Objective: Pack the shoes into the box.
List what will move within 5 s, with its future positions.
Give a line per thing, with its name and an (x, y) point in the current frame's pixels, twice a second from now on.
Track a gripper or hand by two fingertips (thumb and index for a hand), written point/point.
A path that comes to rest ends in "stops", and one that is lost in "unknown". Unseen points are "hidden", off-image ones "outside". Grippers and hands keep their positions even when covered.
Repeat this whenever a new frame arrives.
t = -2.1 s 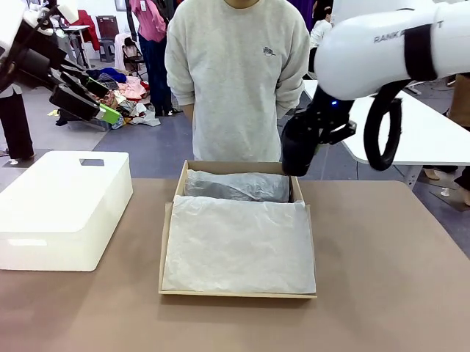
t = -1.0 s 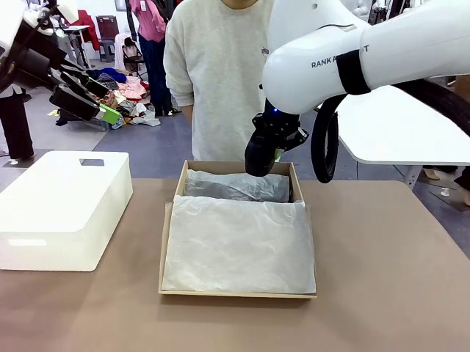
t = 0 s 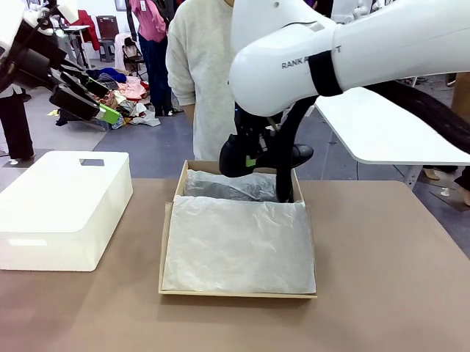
black leather shoe: (263, 156) (246, 164) (237, 173) (236, 175) (236, 178) (237, 184) (236, 189) (237, 195) (238, 204) stops
robot's right gripper: (247, 165)/(247, 164) (227, 171)/(226, 170) (217, 181)/(217, 179) (217, 182)/(216, 181) (215, 185)/(215, 184) (215, 191)/(215, 190) (212, 198)/(212, 197) (210, 197)/(210, 191) (210, 186)/(212, 171) stops

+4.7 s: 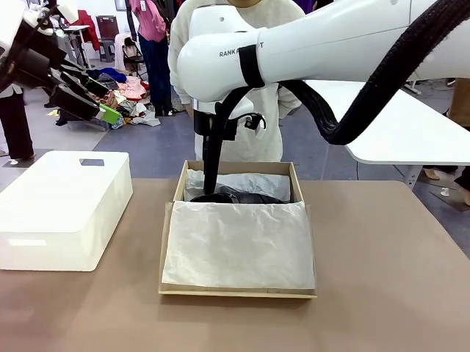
white tissue paper sheet: (239, 243) (239, 243) (239, 243) (239, 243) (239, 243) (239, 244) (239, 244) (236, 243) (237, 242) (237, 221) (236, 169)
hand on the right: outside outside outside (251, 138)/(255, 145) (226, 169)/(225, 177) (207, 193)/(205, 202) (204, 199)/(206, 208) (223, 221)/(228, 235) (248, 259)/(254, 276) (247, 235)/(248, 245) (248, 140)/(246, 147)
robot's right gripper: (209, 186)/(211, 167) (214, 184)/(213, 164) (280, 169)/(257, 157) (333, 160)/(295, 158) (344, 168)/(308, 166) (343, 168)/(307, 167) (346, 170)/(310, 172) (372, 162)/(349, 174) (367, 157)/(362, 173) (366, 168)/(367, 177) (362, 172)/(363, 174)

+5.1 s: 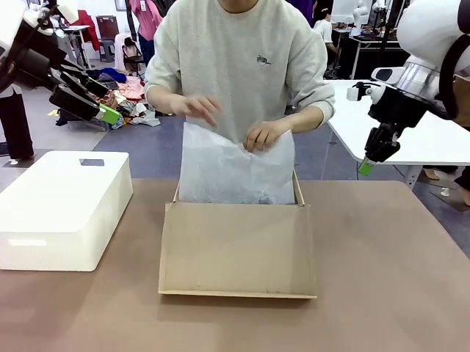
white tissue paper sheet: (236, 169) (238, 183) (239, 187) stops
hand on the left: (214, 122)/(220, 111) (213, 163)/(213, 172) (218, 172)/(212, 180) (225, 145)/(222, 154) (214, 148)/(209, 152) outside outside outside outside outside outside
hand on the right: (248, 142)/(245, 149) (240, 151)/(243, 169) (244, 158)/(258, 174) (266, 156)/(271, 166) (296, 166)/(303, 171) outside outside outside outside outside outside
robot's right gripper: (361, 173)/(361, 174) (354, 176)/(354, 176) (349, 193)/(349, 194) (346, 203)/(346, 203) (346, 208)/(346, 208) (346, 208)/(346, 208) (342, 218)/(342, 219) (331, 226)/(331, 226) (321, 228)/(321, 228) (315, 232)/(316, 232) (311, 240)/(311, 240)

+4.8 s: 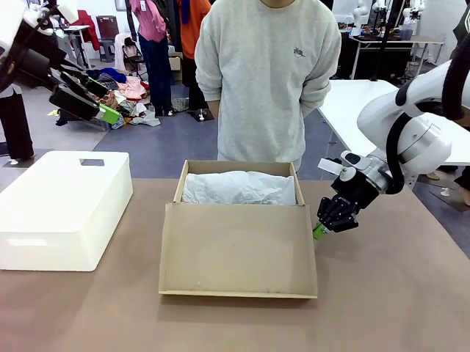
cardboard shoebox with hinged lid: (238, 230) (237, 230) (236, 230) (231, 224) (226, 219) (225, 222) (226, 230) stops
robot's right gripper: (313, 238)/(313, 238) (309, 246)/(309, 246) (309, 253)/(309, 253) (303, 246)/(303, 246) (298, 235)/(298, 235) (303, 224)/(304, 224) (303, 217)/(304, 217) (309, 233)/(309, 233) (307, 241)/(307, 241) (308, 242)/(308, 242) (304, 244)/(304, 244)

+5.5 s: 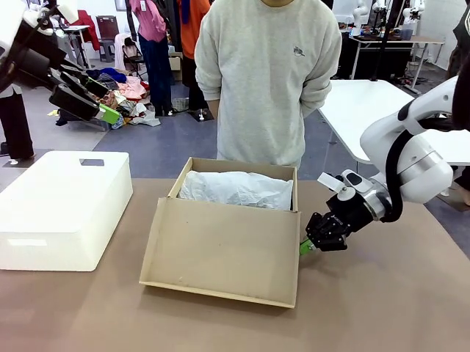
cardboard shoebox with hinged lid: (227, 233) (227, 233) (225, 231) (224, 224) (224, 207) (224, 200) (226, 188) (231, 187) (233, 199) stops
robot's right gripper: (298, 252)/(298, 252) (291, 256)/(291, 256) (284, 251)/(285, 251) (287, 239)/(287, 240) (290, 230)/(290, 230) (289, 218)/(289, 219) (289, 203)/(289, 203) (290, 187)/(290, 187) (289, 174)/(289, 175) stops

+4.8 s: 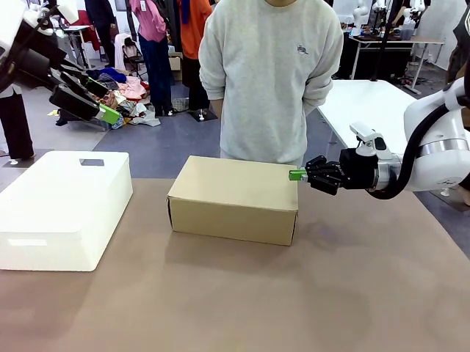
robot's left gripper: (117, 119)/(107, 94) (117, 119)/(107, 94) (129, 118)/(117, 98) (143, 119)/(125, 104) (156, 125)/(141, 115) (165, 135)/(161, 133) (170, 140)/(170, 140) (169, 138)/(169, 138) (176, 141)/(176, 141) (196, 149)/(196, 149) (215, 149)/(215, 149)
robot's right gripper: (289, 176)/(289, 176) (289, 176)/(289, 176) (292, 169)/(292, 171) (296, 162)/(294, 172) (305, 160)/(299, 180) (315, 150)/(305, 171) (318, 143)/(306, 165) (318, 143)/(306, 164) (331, 124)/(311, 143) (354, 120)/(329, 139) (357, 124)/(332, 144)

